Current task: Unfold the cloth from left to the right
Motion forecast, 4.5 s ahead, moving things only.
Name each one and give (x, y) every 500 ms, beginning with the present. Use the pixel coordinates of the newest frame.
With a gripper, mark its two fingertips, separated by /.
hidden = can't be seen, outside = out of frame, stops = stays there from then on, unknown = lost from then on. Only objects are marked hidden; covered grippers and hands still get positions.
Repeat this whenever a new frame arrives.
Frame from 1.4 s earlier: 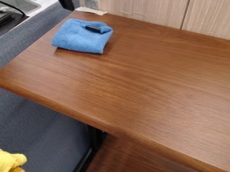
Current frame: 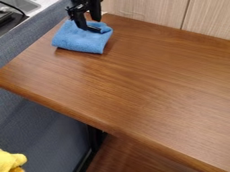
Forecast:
blue cloth: (82, 36) (82, 36) (82, 36) (82, 36) (82, 37) (81, 35) (79, 34) (76, 40) (73, 50) (73, 50)
black robot gripper: (84, 29)/(97, 21) (84, 33)/(97, 23) (84, 36)/(97, 27) (85, 36)/(95, 31) (88, 36)/(94, 33) (84, 28)/(89, 27) (75, 30)/(80, 28) (65, 51)/(70, 49) (59, 66)/(65, 62) (51, 69)/(70, 58)

